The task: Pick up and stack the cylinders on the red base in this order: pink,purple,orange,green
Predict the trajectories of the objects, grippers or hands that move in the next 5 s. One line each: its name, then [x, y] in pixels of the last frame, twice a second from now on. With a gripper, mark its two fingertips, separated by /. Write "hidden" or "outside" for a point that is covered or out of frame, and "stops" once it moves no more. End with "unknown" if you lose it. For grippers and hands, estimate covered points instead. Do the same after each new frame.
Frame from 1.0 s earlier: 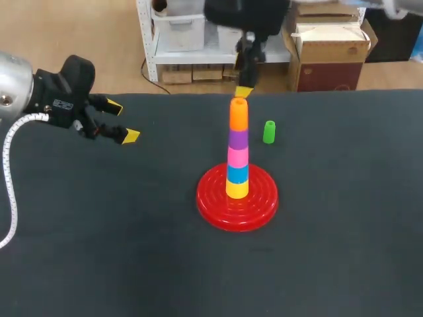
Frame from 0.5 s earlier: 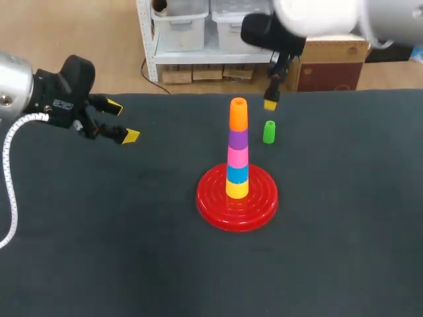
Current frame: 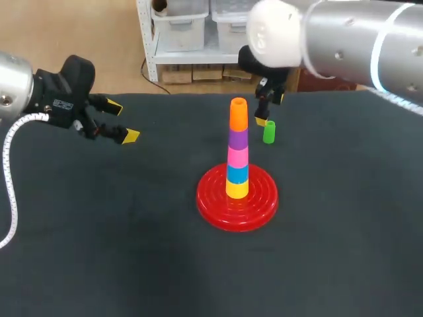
green cylinder: [269, 132] [269, 132] [269, 132] [268, 127] [267, 119] [247, 77] [244, 55] [246, 65] [247, 82] [242, 87] [239, 86]
right gripper: [261, 126]/[280, 103] [261, 130]/[282, 109] [266, 131]/[282, 118] [268, 125]/[278, 117] [267, 117]/[276, 111] [249, 75]/[252, 67] [249, 51]/[242, 40] [251, 62]/[241, 51] [252, 79]/[242, 69] [247, 84]/[237, 74] [243, 83]/[233, 73]

